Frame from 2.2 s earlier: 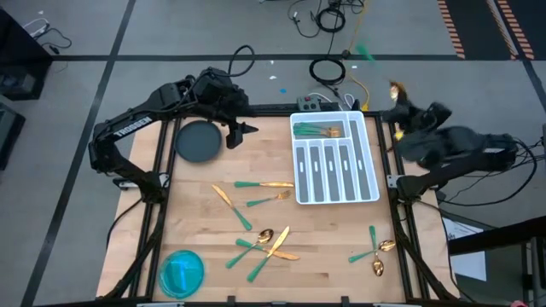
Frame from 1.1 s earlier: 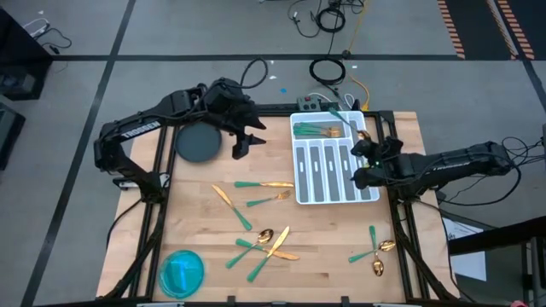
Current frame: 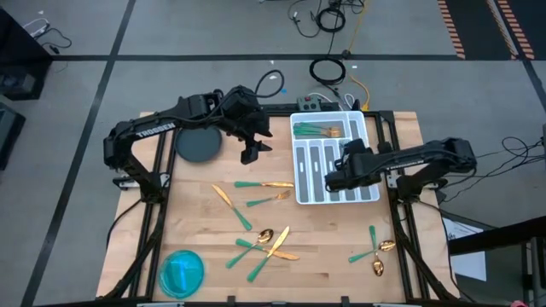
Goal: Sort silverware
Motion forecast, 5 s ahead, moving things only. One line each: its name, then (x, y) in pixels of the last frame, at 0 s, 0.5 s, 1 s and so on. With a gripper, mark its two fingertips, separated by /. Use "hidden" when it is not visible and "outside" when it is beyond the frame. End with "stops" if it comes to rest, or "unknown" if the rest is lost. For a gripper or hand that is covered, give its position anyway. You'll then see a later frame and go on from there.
gold spoon with green handle: hidden hidden hidden hidden (348, 158) (358, 162) (367, 165) (369, 160) (370, 156) (369, 162) (369, 165)
robot's left gripper: (271, 136)/(271, 149) (273, 138)/(273, 152) (284, 135)/(284, 149) (272, 138)/(270, 151) (267, 143)/(264, 155) (278, 119)/(276, 131) (269, 136)/(266, 151) (255, 140)/(252, 156) (252, 129)/(250, 146) (255, 129)/(253, 145) (257, 138)/(255, 153)
robot's right gripper: (363, 149)/(363, 149) (353, 156)/(353, 156) (339, 145)/(339, 145) (341, 147)/(341, 147) (343, 145)/(343, 145) (342, 144)/(342, 144) (363, 169)/(363, 169) (369, 166)/(369, 166) (367, 166)/(367, 166) (363, 175)/(363, 175) (362, 175)/(362, 175)

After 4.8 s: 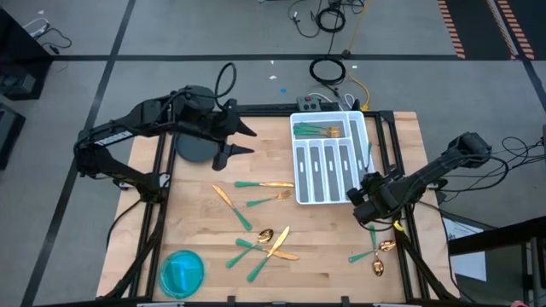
gold spoon with green handle: (368, 165) (370, 165) (372, 165) (365, 173) (360, 178) (361, 175) stops
robot's left gripper: (256, 135)/(254, 151) (257, 140)/(255, 156) (259, 145)/(258, 159) (259, 147)/(257, 161) (258, 155)/(257, 168) (261, 158)/(260, 171) (263, 156)/(262, 169) (264, 155)/(265, 168) (271, 167)/(270, 178) (265, 162)/(262, 174) (264, 158)/(262, 171)
robot's right gripper: (365, 175)/(365, 175) (362, 178)/(362, 178) (365, 180)/(365, 180) (363, 180)/(363, 180) (354, 183)/(353, 183) (360, 191)/(360, 191) (364, 194)/(355, 194) (353, 175)/(345, 170) (352, 224)/(360, 217) (376, 269)/(376, 257) (367, 266)/(363, 255)

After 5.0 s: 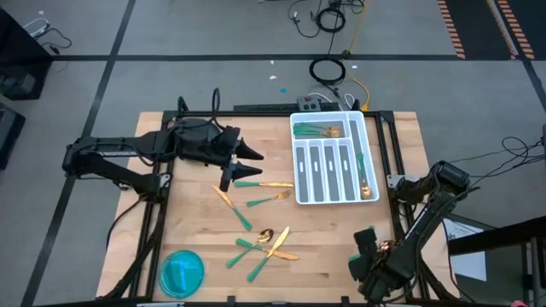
gold spoon with green handle: (373, 251) hidden hidden hidden (363, 174) stops
robot's right gripper: (367, 266)/(363, 255) (372, 259)/(369, 249) (373, 258)/(373, 257) (360, 261)/(360, 261) (357, 194)/(357, 194) (363, 172)/(363, 172) (360, 170)/(360, 170) (360, 169)/(360, 169) (358, 171)/(359, 171) (354, 168)/(361, 166) (320, 162)/(324, 158)

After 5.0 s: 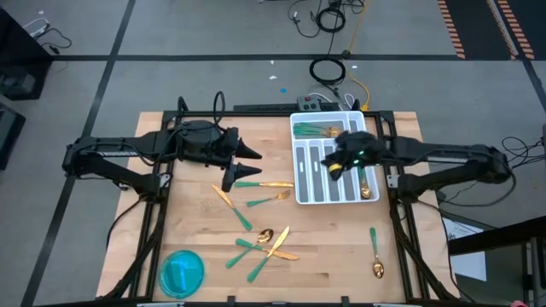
gold spoon with green handle: (251, 247) (251, 247) (251, 247) (251, 247) (251, 248) (250, 241) (264, 201) (293, 160) (302, 153) (306, 144) (299, 148)
robot's left gripper: (262, 157)/(262, 170) (244, 148)/(242, 161) (232, 142)/(231, 156) (232, 145)/(231, 158) (232, 144)/(231, 158) (232, 144)/(231, 158) (232, 143)/(231, 157) (232, 140)/(232, 154) (256, 140)/(260, 153) (268, 145)/(271, 159) (278, 142)/(278, 158)
robot's right gripper: (320, 162)/(324, 158) (277, 213)/(279, 207) (269, 229)/(272, 221) (268, 231)/(272, 223) (268, 236)/(271, 229) (269, 232)/(269, 232) (277, 190)/(277, 190) (323, 171)/(323, 171) (323, 166)/(323, 166) (330, 158)/(330, 158) (325, 160)/(325, 160)

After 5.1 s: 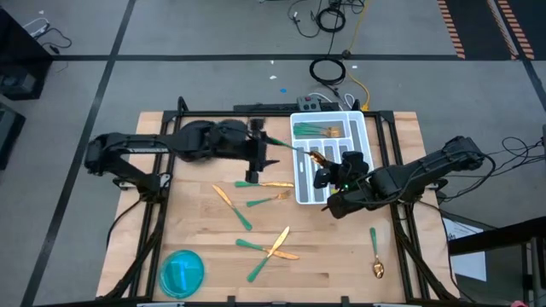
gold spoon with green handle: (298, 149) (293, 152) (288, 154) (283, 157) (283, 157) (283, 155) (277, 156) (265, 185) (269, 186) (274, 186) (275, 200)
robot's left gripper: (282, 146)/(280, 161) (295, 143)/(293, 158) (296, 146)/(292, 161) (298, 147)/(295, 161) (300, 150)/(298, 159) (302, 152)/(301, 157) (296, 155)/(296, 155) (272, 196)/(272, 196) (282, 196)/(281, 197) (290, 198)/(289, 198) (287, 210)/(287, 210)
robot's right gripper: (323, 160)/(323, 160) (321, 160)/(321, 160) (317, 162)/(317, 161) (312, 161)/(312, 161) (310, 160)/(310, 160) (310, 161)/(310, 161) (310, 160)/(315, 156) (323, 180)/(327, 170) (316, 176)/(317, 164) (319, 183)/(319, 169) (327, 208)/(324, 193)

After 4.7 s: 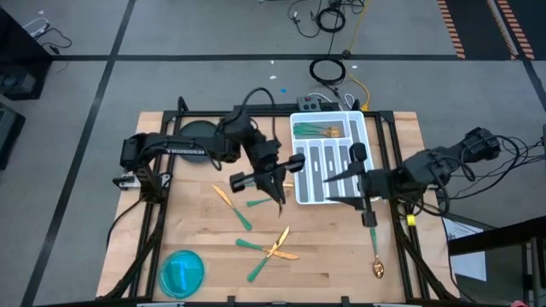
gold spoon with green handle: (272, 191) (278, 206) (284, 217) (285, 222) (286, 223) (288, 220) (288, 220) (288, 220) (288, 220) (288, 219) (291, 216)
robot's left gripper: (283, 204)/(283, 204) (294, 217)/(294, 217) (298, 230)/(298, 230) (293, 236)/(293, 236) (303, 230)/(303, 230) (302, 232)/(302, 232) (303, 231)/(302, 231) (304, 232)/(303, 232) stops
robot's right gripper: (326, 196)/(324, 181) (327, 216)/(322, 201) (319, 242)/(311, 228) (318, 247)/(310, 233) (333, 240)/(325, 227) (325, 241)/(317, 231) (320, 237)/(312, 229) (315, 245)/(308, 240) (312, 243)/(308, 239) (312, 240)/(308, 237) (310, 235)/(310, 235)

